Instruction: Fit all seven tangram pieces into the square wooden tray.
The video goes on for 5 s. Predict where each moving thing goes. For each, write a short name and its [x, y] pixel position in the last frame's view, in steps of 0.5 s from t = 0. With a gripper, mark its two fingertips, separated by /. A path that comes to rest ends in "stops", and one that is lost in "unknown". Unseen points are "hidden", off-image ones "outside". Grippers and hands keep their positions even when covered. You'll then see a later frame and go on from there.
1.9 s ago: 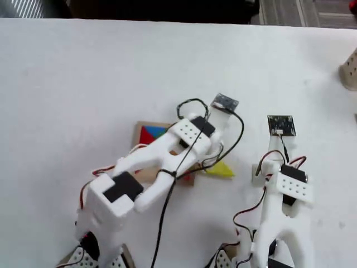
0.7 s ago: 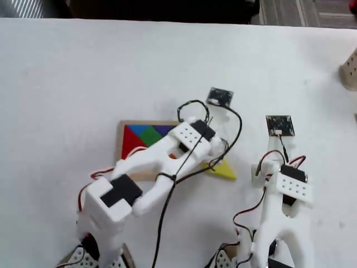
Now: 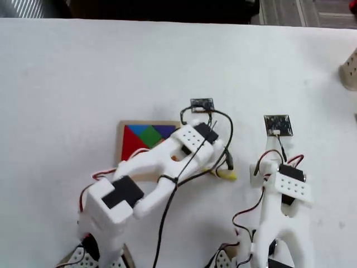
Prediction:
large yellow triangle: [214, 165] [214, 165] [214, 166] [214, 167] [216, 170] [218, 176] [215, 182] [211, 188] [197, 195] [182, 202] [180, 202]
left gripper: [199, 157]/[231, 169] [199, 157]/[232, 167] [200, 156]/[231, 166] [202, 156]/[229, 165] [205, 158]/[233, 168] [208, 163]/[239, 175] [209, 165]/[230, 174] [210, 166]/[220, 173] [194, 176]/[215, 193] [177, 186]/[210, 214] [174, 188]/[195, 209]

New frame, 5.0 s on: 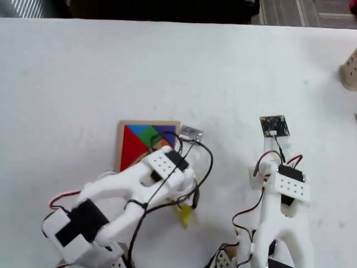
large yellow triangle: [180, 202] [185, 197] [187, 197] [188, 198] [199, 199] [198, 200] [198, 200] [198, 199] [194, 195] [192, 193] [208, 202]
left gripper: [174, 188]/[194, 208] [178, 183]/[199, 204] [180, 184]/[200, 204] [182, 184]/[201, 204] [190, 188]/[205, 202] [189, 189]/[204, 204] [184, 188]/[207, 204] [179, 187]/[211, 205] [179, 184]/[207, 202] [182, 182]/[204, 199] [199, 190]/[218, 210]

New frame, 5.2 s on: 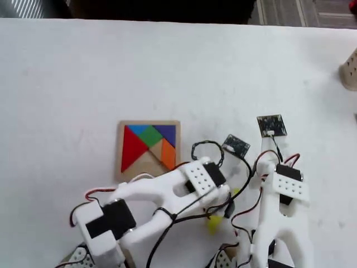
large yellow triangle: [218, 208] [215, 204] [214, 204] [213, 202] [205, 196] stops
left gripper: [210, 195]/[226, 218] [206, 191]/[223, 208] [204, 191]/[221, 208] [204, 190]/[222, 207] [200, 180]/[211, 203] [201, 179]/[204, 210] [202, 179]/[203, 194] [200, 176]/[214, 202] [199, 176]/[209, 198] [202, 180]/[215, 207] [200, 178]/[213, 208]

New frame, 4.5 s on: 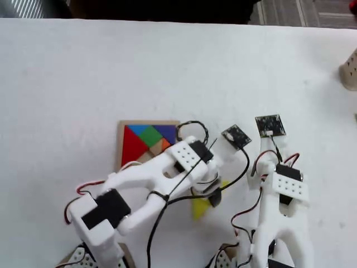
large yellow triangle: [205, 194] [205, 194] [205, 194] [205, 194] [205, 194] [205, 194] [205, 194] [206, 193] [207, 194] [209, 207] [210, 210]
left gripper: [202, 180]/[215, 207] [200, 178]/[213, 208] [200, 174]/[213, 206] [196, 166]/[211, 197] [199, 173]/[213, 203] [200, 177]/[213, 206] [201, 180]/[213, 205] [203, 180]/[213, 197] [206, 181]/[213, 196] [211, 193]/[215, 210] [212, 197]/[215, 214]

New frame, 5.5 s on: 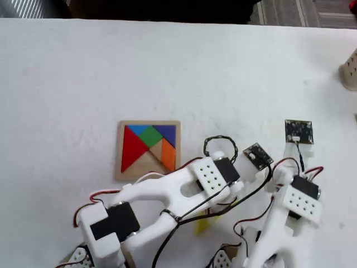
large yellow triangle: [210, 210] [210, 209] [210, 208] [211, 209] [213, 209] [216, 210] [216, 210] [221, 207] [222, 205] [222, 207] [221, 215]
left gripper: [212, 198]/[216, 211] [211, 196]/[216, 212] [203, 184]/[208, 200] [202, 187]/[203, 207] [204, 194]/[199, 219] [206, 197]/[216, 217] [206, 195]/[228, 224] [216, 194]/[228, 210] [218, 193]/[226, 208] [219, 197]/[225, 210] [217, 204]/[223, 218]
right gripper: [280, 189]/[273, 186] [298, 206]/[291, 203] [313, 218]/[307, 213] [318, 223]/[312, 218] stops

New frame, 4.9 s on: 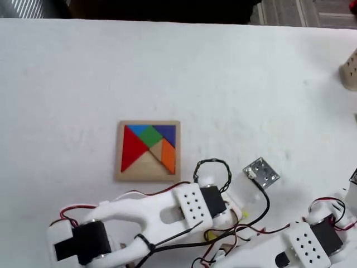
wooden tray with tangram pieces: [148, 151] [148, 151] [148, 151] [148, 151] [148, 151] [148, 151] [148, 151] [148, 151] [151, 151] [157, 152] [157, 152]
large yellow triangle: [223, 219] [212, 201] [187, 167] [185, 165] [185, 165] [185, 165] [185, 165] [185, 165] [185, 164] [184, 161] [184, 161]
left gripper: [220, 209]/[225, 222] [208, 189]/[214, 202] [179, 153]/[188, 162] [177, 149]/[186, 159] [164, 146]/[171, 158] [115, 141]/[123, 148] [95, 135]/[103, 139] [102, 134]/[110, 137] [121, 136]/[128, 139] [127, 138]/[134, 140] [127, 138]/[134, 140]
right gripper: [318, 224]/[313, 219] [318, 225]/[314, 220] [320, 227]/[315, 222] [318, 226]/[314, 221] [306, 217]/[300, 213] [281, 191]/[274, 189] [242, 173]/[234, 174] [211, 169]/[205, 171] [203, 162]/[197, 165] [195, 164]/[189, 167] [202, 160]/[195, 163]

